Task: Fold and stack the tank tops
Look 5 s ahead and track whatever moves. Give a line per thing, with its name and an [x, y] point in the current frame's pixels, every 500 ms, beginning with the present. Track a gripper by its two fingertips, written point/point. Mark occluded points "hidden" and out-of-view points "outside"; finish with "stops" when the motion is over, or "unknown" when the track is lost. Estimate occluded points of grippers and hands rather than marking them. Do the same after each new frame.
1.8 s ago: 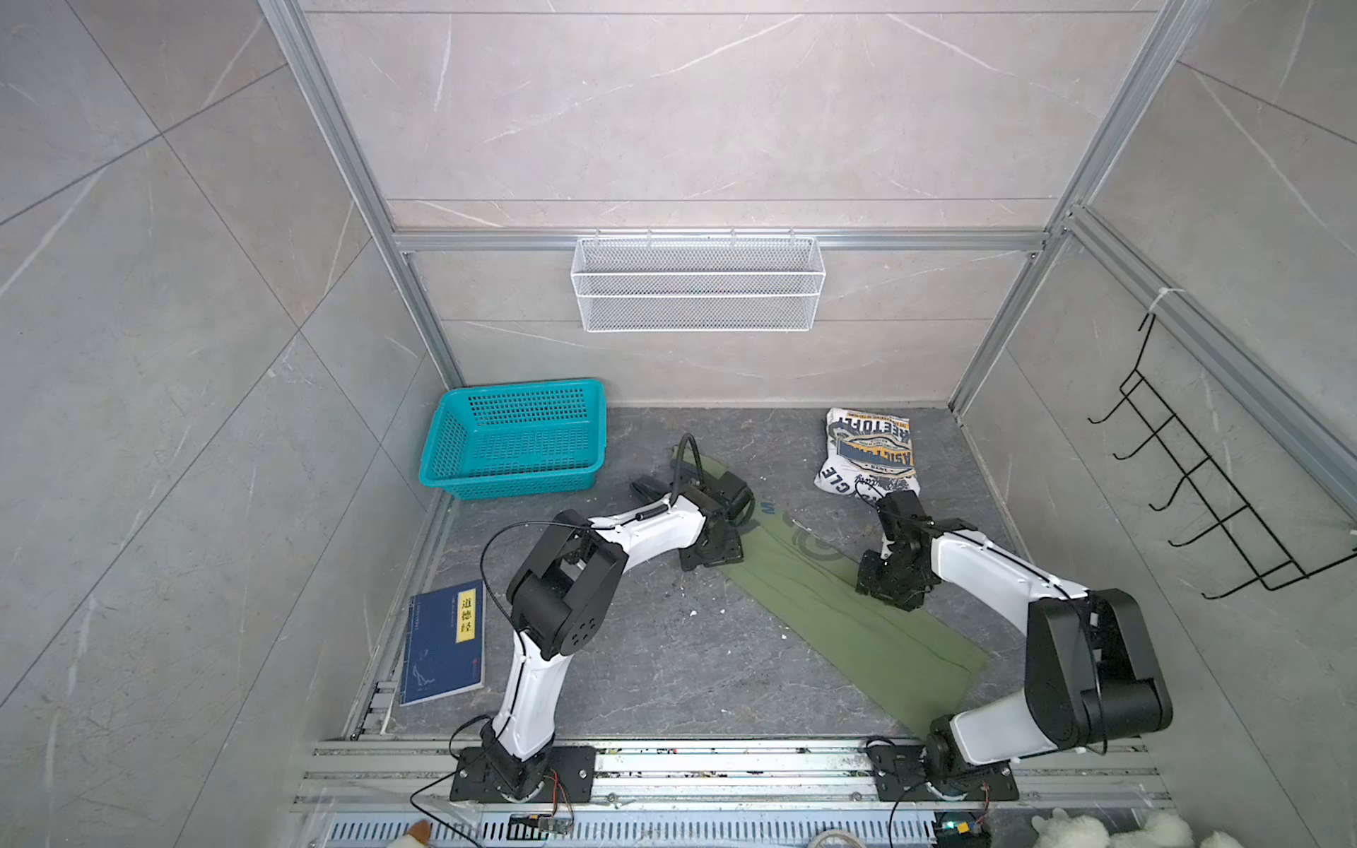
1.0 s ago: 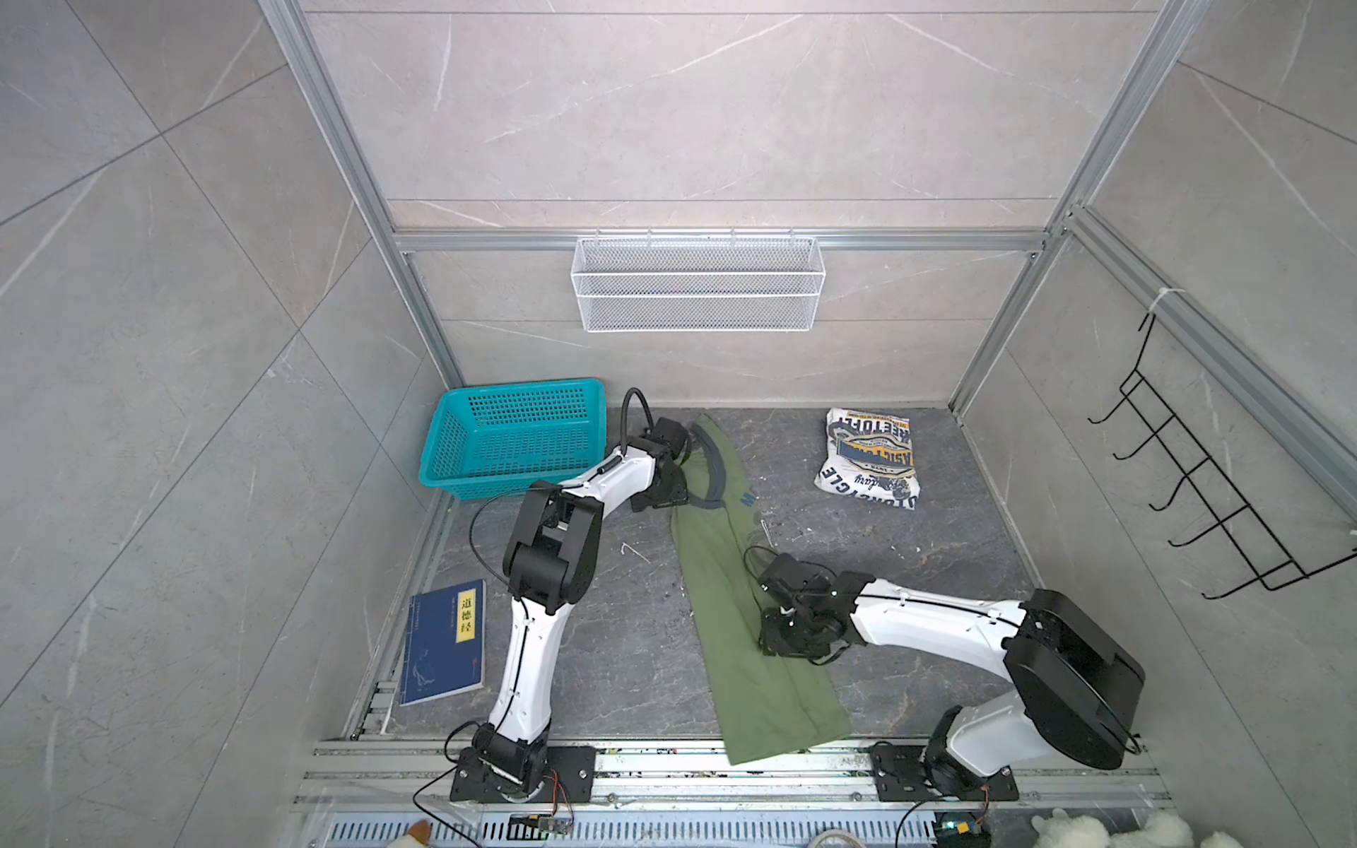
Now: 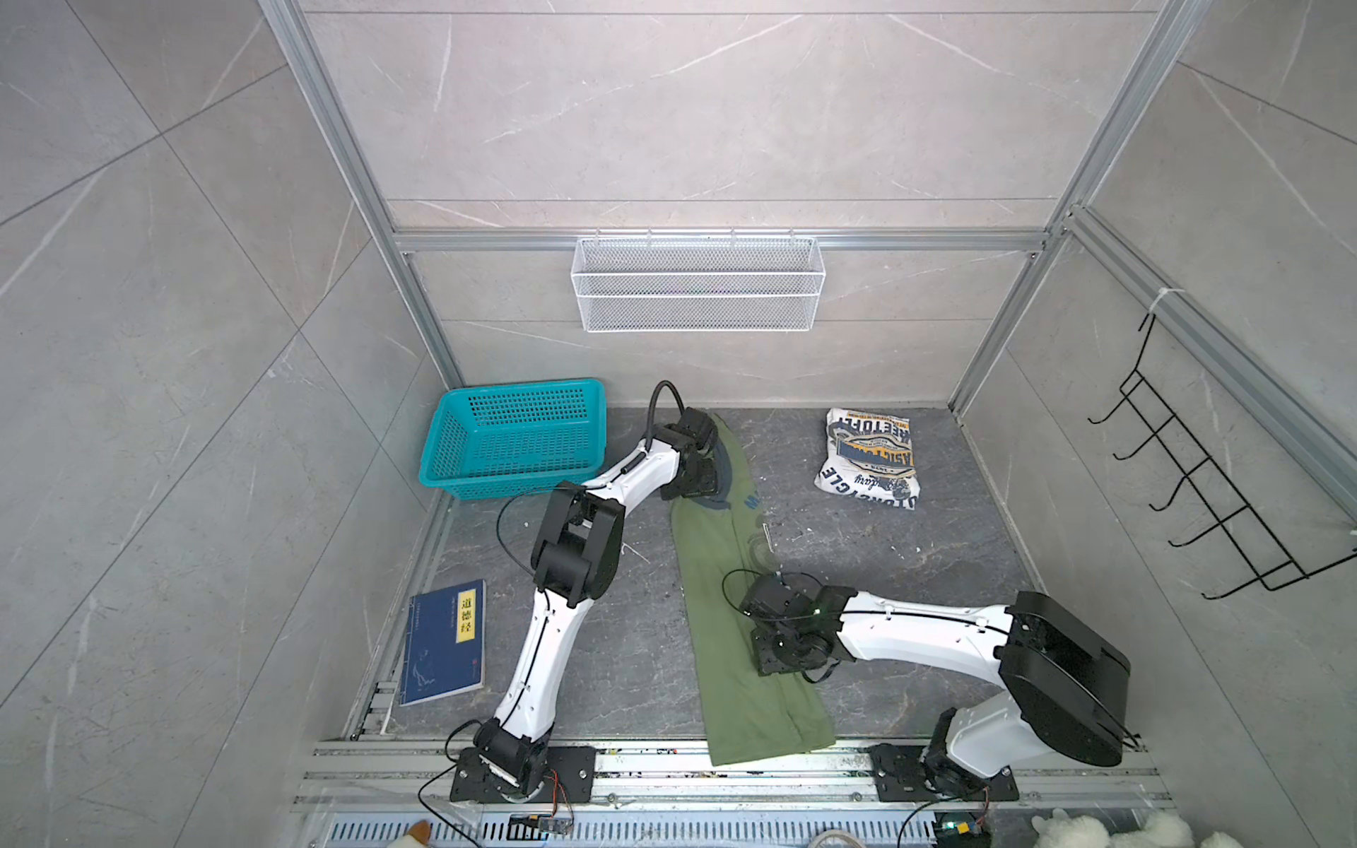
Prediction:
green tank top: [742, 600] [733, 597] [724, 595] [719, 594] [719, 594] [719, 594] [719, 594] [719, 592] [721, 564] [721, 533] [721, 527]
robot's left gripper: [684, 487]/[714, 484] [692, 482]/[723, 481] [636, 561]/[673, 552] [631, 730]/[666, 722] [649, 730]/[675, 720] [667, 728]/[672, 726] [672, 710]/[674, 709] [668, 717]/[671, 715] [678, 668]/[679, 668] [688, 574]/[689, 574] [685, 552]/[687, 551]
robot's right gripper: [756, 661]/[787, 656] [739, 656]/[770, 652] [782, 699]/[812, 697] [774, 745]/[801, 748] [756, 745]/[774, 752] [771, 748]/[780, 751] [778, 734]/[790, 739] [760, 746]/[770, 750] [777, 686]/[778, 686] [766, 578]/[767, 579] [762, 550]/[763, 551]

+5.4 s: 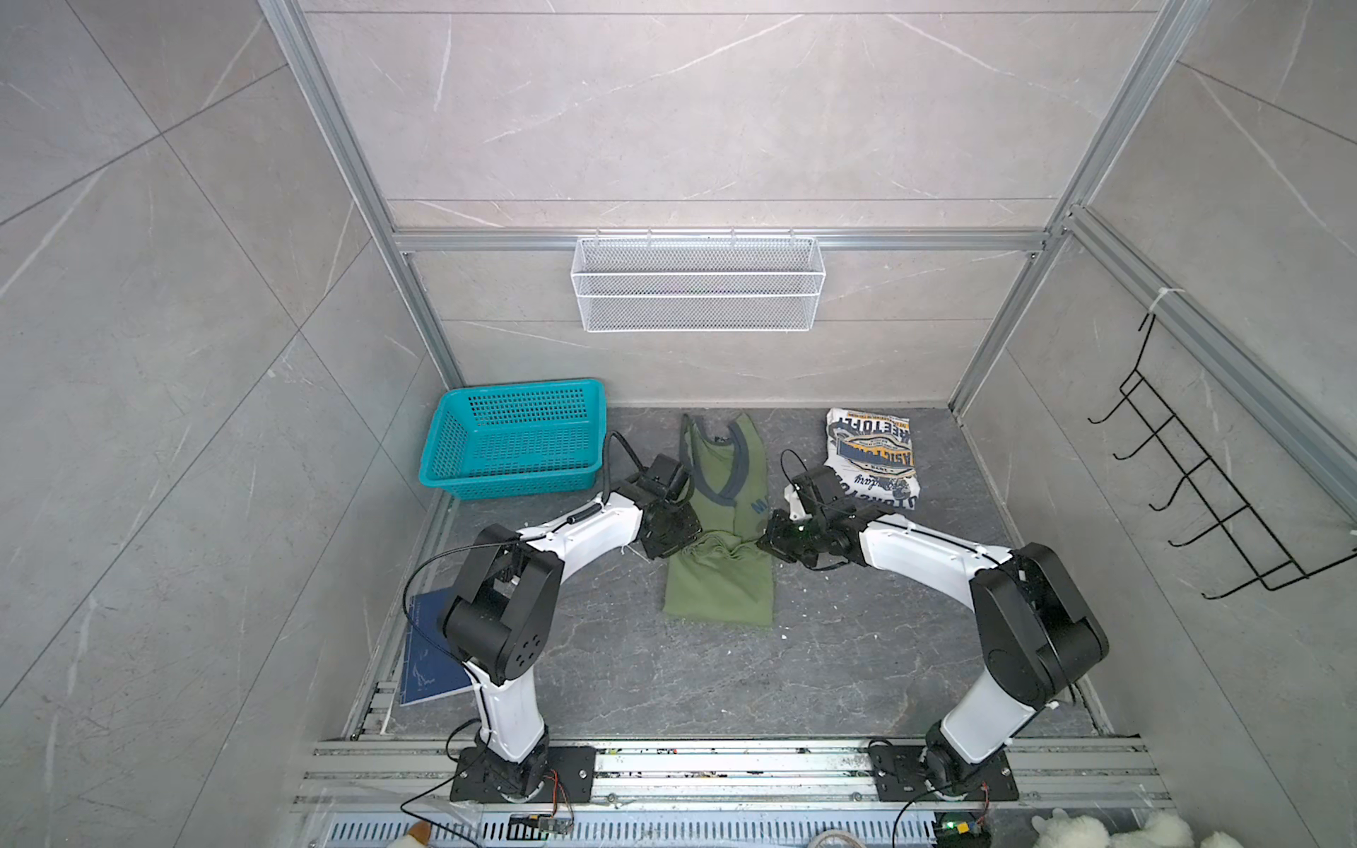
robot's left gripper: [684, 541]/[694, 536] [656, 532]/[686, 519] [658, 592]/[689, 583] [652, 588]/[683, 577] [667, 532]/[694, 523] [677, 533]/[690, 529] [685, 530]/[686, 529] [685, 512]/[686, 511] [682, 483]/[683, 483] [680, 495]/[688, 492] [649, 509]/[679, 498]
robot's right gripper: [759, 544]/[760, 545] [756, 528]/[781, 535] [761, 583]/[789, 588] [765, 592]/[791, 602] [758, 537]/[778, 545] [759, 544]/[773, 549] [766, 542]/[767, 543] [769, 510]/[770, 510] [763, 483]/[764, 483] [762, 486]/[768, 487] [777, 510]/[804, 515]

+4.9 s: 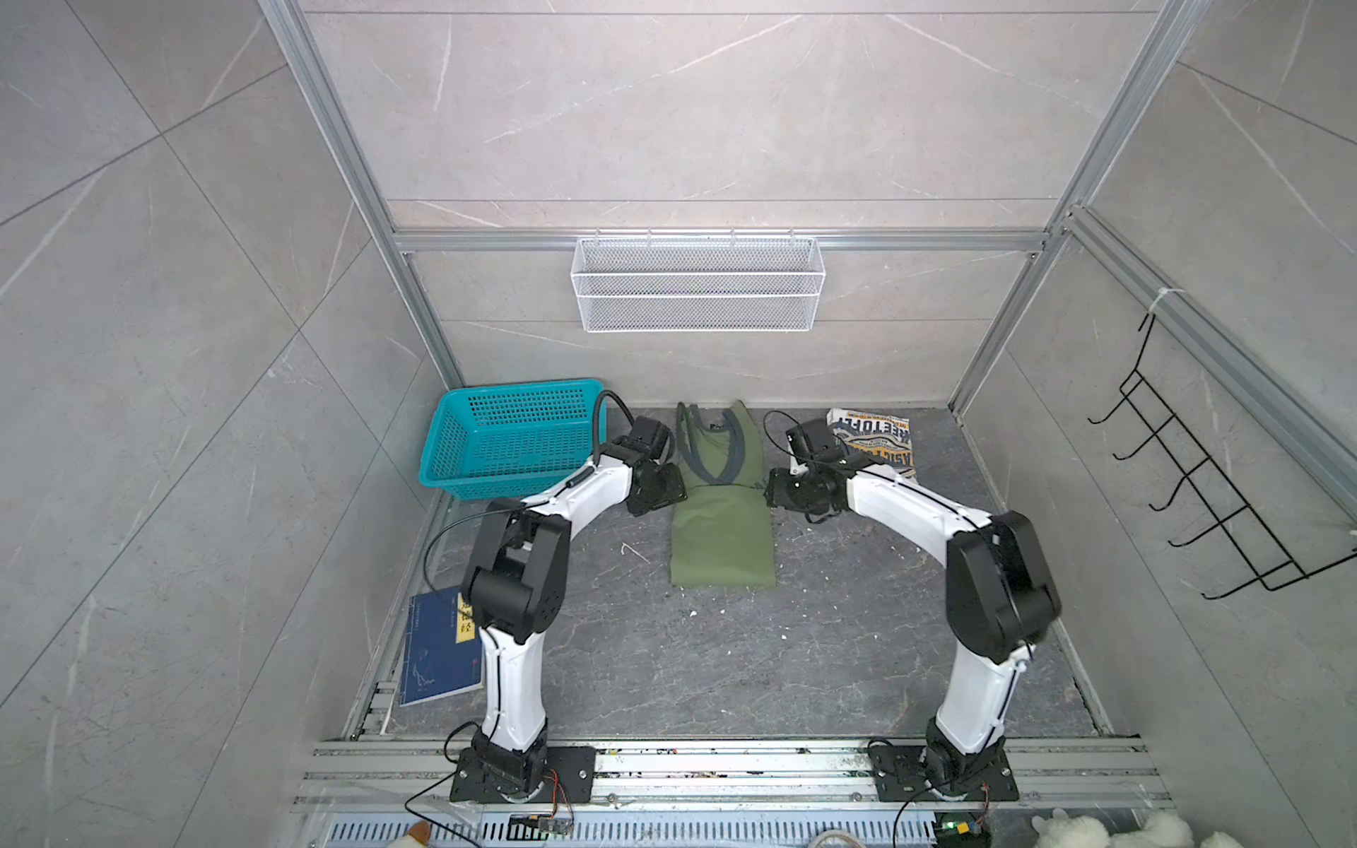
green tank top: [721, 498] [721, 498] [721, 498] [723, 505] [742, 547] [746, 528] [749, 511] [749, 504] stops
robot's left gripper: [657, 500]/[685, 490] [647, 591]/[676, 577] [669, 579]/[689, 566] [688, 587]/[689, 586] [690, 620]/[691, 619] [700, 533]/[700, 533] [704, 465]/[705, 465] [697, 451]/[720, 434] [676, 479]/[706, 462] [688, 509]/[715, 495] [723, 503]/[726, 501]
robot's right gripper: [766, 494]/[793, 499] [777, 569]/[798, 579] [762, 570]/[777, 580] [762, 585]/[763, 585] [797, 609]/[798, 609] [797, 534]/[799, 534] [791, 478]/[792, 479] [784, 460]/[803, 472] [791, 480]/[820, 494] [778, 509]/[801, 521] [782, 513]/[784, 514]

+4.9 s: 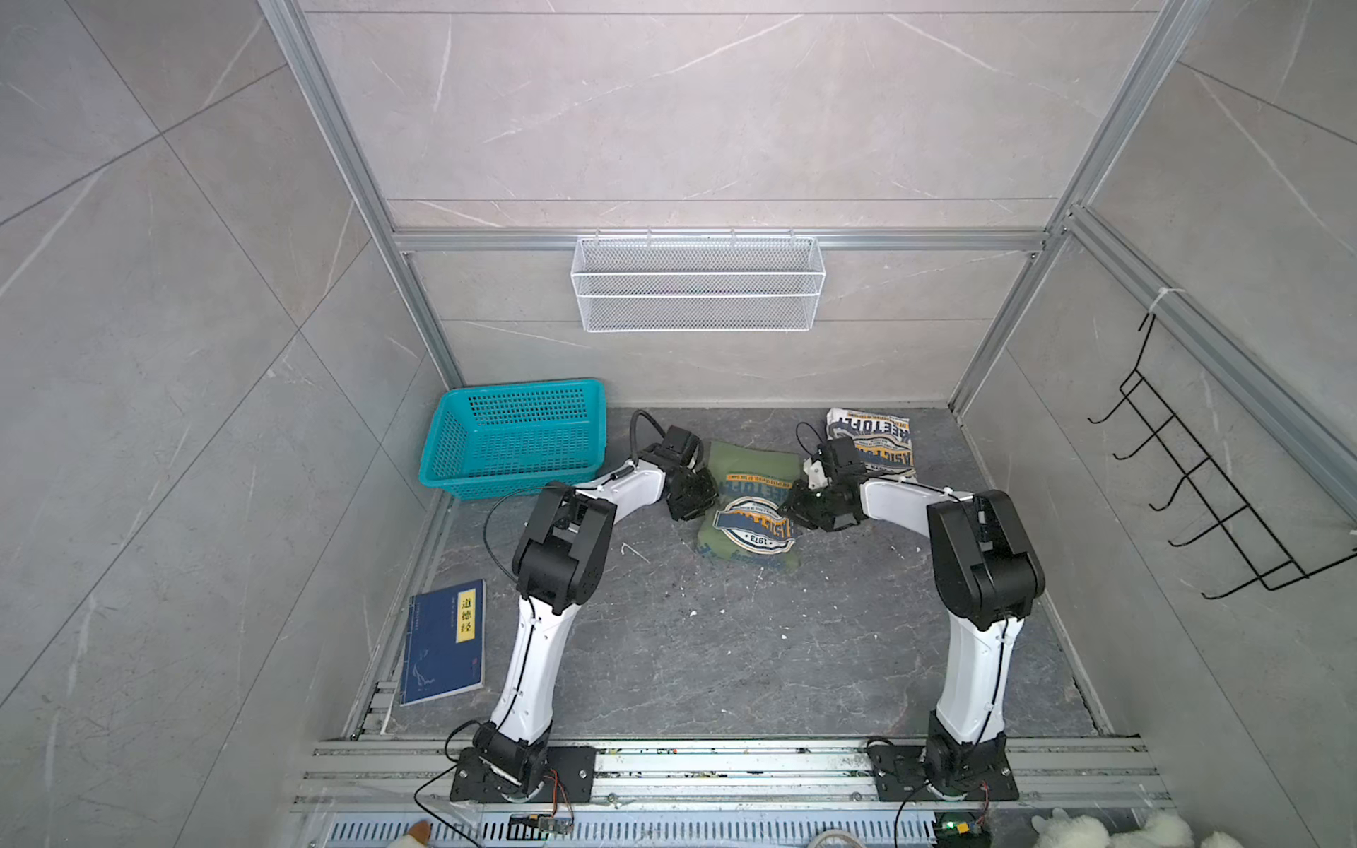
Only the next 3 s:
green tank top: [751, 505] [795, 458] [826, 447] [857, 436] [868, 438] [869, 447] [869, 454]
robot's left gripper: [718, 505]/[724, 502] [766, 457]/[768, 456] [818, 411]/[820, 410] [843, 414]/[845, 413] [842, 433]/[844, 432] [808, 450]/[838, 440] [689, 467]/[739, 468]
robot's right gripper: [779, 512]/[784, 515] [814, 438]/[816, 439] [872, 429]/[873, 430] [891, 420]/[893, 420] [905, 431]/[907, 431] [908, 432]/[941, 446] [906, 476]/[955, 498]

